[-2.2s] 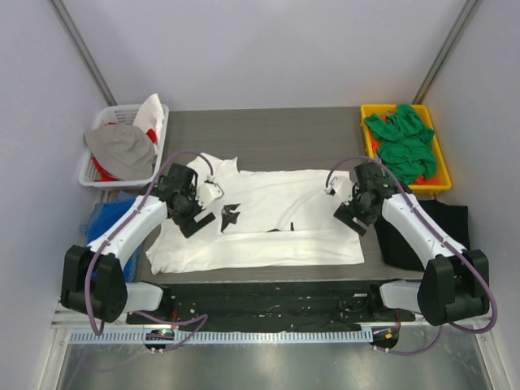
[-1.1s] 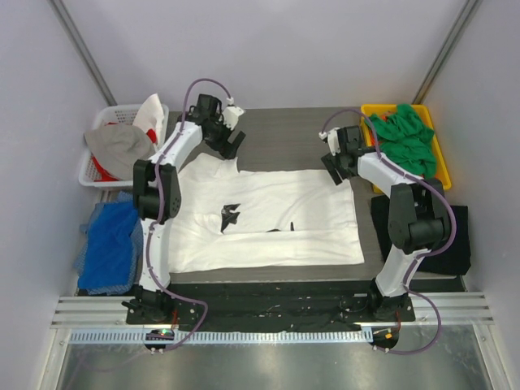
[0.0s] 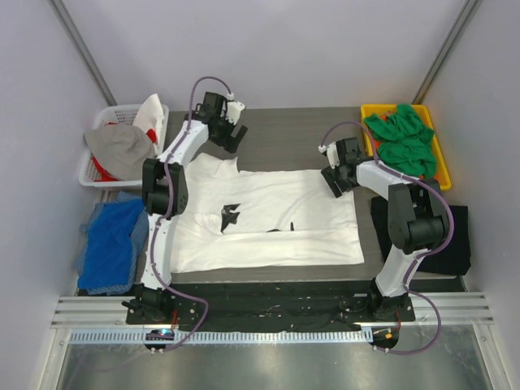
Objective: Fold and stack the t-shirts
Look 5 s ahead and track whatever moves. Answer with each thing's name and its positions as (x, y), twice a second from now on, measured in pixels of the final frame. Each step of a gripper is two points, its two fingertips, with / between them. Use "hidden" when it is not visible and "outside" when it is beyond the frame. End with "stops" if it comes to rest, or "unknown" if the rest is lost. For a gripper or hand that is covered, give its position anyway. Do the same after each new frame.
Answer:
robot's left gripper: (217, 138)/(236, 150) (218, 142)/(237, 153) (227, 145)/(245, 156) (227, 151)/(242, 161) (228, 152)/(240, 161) (232, 156)/(237, 158) (235, 157)/(235, 157) (235, 157)/(235, 157) (235, 158)/(235, 158) (234, 157)/(234, 157) (227, 146)/(227, 146)
robot's right gripper: (338, 193)/(354, 183) (338, 193)/(353, 184) (337, 193)/(352, 184) (337, 194)/(352, 186) (339, 192)/(353, 184) (343, 175)/(357, 168) (338, 172)/(349, 168) (340, 174)/(351, 171) (344, 171)/(344, 171) (345, 171)/(345, 171) (349, 165)/(349, 165)

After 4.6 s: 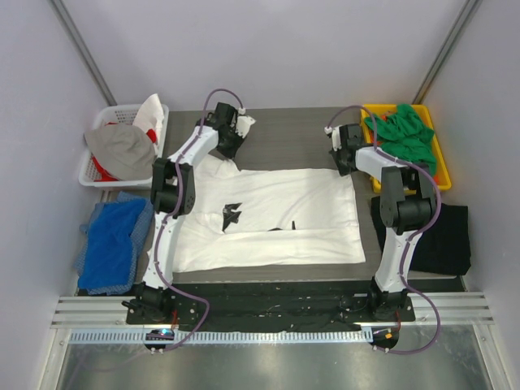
white t-shirt with black print: (256, 217) (257, 215) (256, 219) (255, 226) (253, 230) stops
robot's left gripper: (234, 158)/(234, 158) (226, 145)/(226, 145) (217, 163)/(217, 163) (216, 182)/(216, 182) (211, 192)/(211, 192) (209, 202)/(209, 202) (211, 210)/(211, 210) (214, 217)/(214, 217) (216, 223)/(216, 223) (215, 229)/(215, 229) (212, 228)/(212, 228)
robot's right gripper: (345, 172)/(345, 172) (350, 165)/(350, 165) (352, 177)/(352, 177) (348, 189)/(348, 189) (347, 204)/(347, 204) (351, 214)/(351, 214) (355, 217)/(355, 217) (352, 222)/(360, 215) (351, 210)/(359, 203) (349, 219)/(357, 212) (351, 224)/(358, 217)

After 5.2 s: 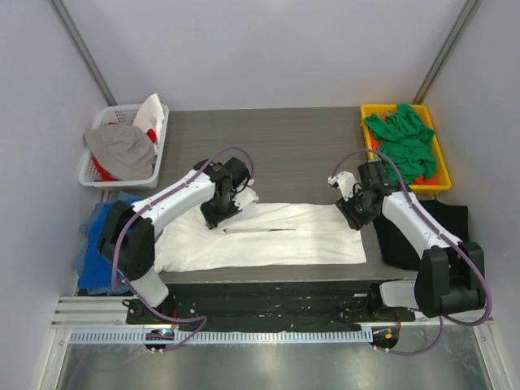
robot's right gripper: (351, 226)/(358, 219) (349, 221)/(356, 215) (348, 225)/(355, 218) (349, 218)/(357, 211) (348, 221)/(355, 214) (350, 229)/(356, 222) (347, 243)/(354, 236) (347, 235)/(354, 228) (341, 226)/(348, 219) (331, 227)/(337, 220) (328, 233)/(333, 226)

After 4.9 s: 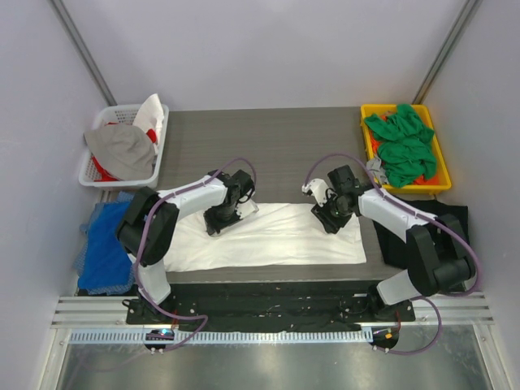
robot's left gripper: (211, 234)/(211, 234) (211, 234)/(211, 234) (209, 234)/(209, 234) (205, 234)/(205, 234) (208, 240)/(208, 240) (209, 245)/(209, 245) (211, 211)/(221, 231) (226, 184)/(236, 200) (222, 196)/(228, 208) (219, 202)/(224, 212) (220, 201)/(224, 209)

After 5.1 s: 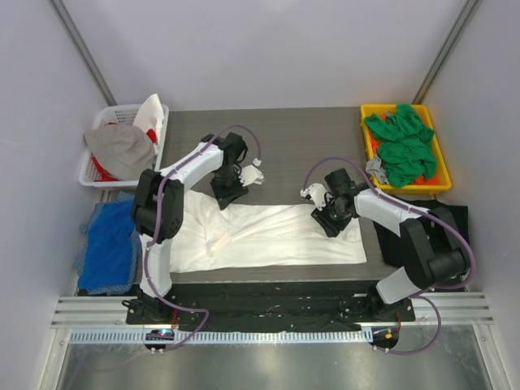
robot's left gripper: (220, 201)/(224, 209) (220, 207)/(220, 207) (207, 213)/(207, 213) (190, 230)/(190, 230) (176, 239)/(176, 239) (166, 226)/(170, 240) (183, 229)/(187, 242) (194, 243)/(198, 254) (199, 242)/(202, 250) (201, 248)/(201, 248) (196, 257)/(196, 258)

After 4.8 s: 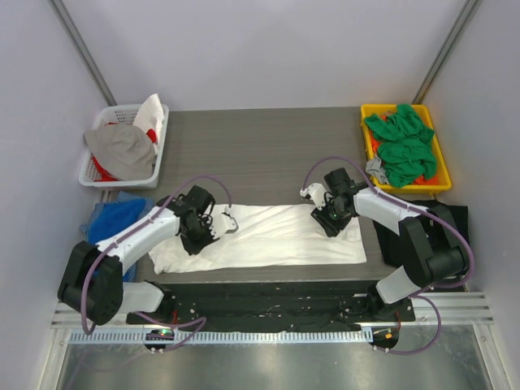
white t-shirt with black print: (257, 236) (257, 236) (257, 236) (257, 236) (257, 236) (257, 236) (257, 236) (262, 227) (267, 217) (273, 207) (273, 200)
robot's left gripper: (198, 253)/(198, 253) (197, 262)/(197, 262) (195, 246)/(199, 259) (189, 219)/(199, 240) (181, 214)/(192, 234) (181, 216)/(191, 236) (181, 214)/(191, 234) (181, 214)/(192, 234) (185, 200)/(196, 219) (207, 154)/(220, 170) (213, 137)/(226, 154)
robot's right gripper: (329, 235)/(334, 228) (329, 235)/(334, 228) (329, 235)/(334, 228) (328, 235)/(335, 226) (329, 228)/(337, 219) (328, 225)/(336, 215) (328, 216)/(337, 206) (329, 230)/(337, 220) (328, 229)/(336, 220) (327, 229)/(335, 220) (321, 233)/(328, 223)

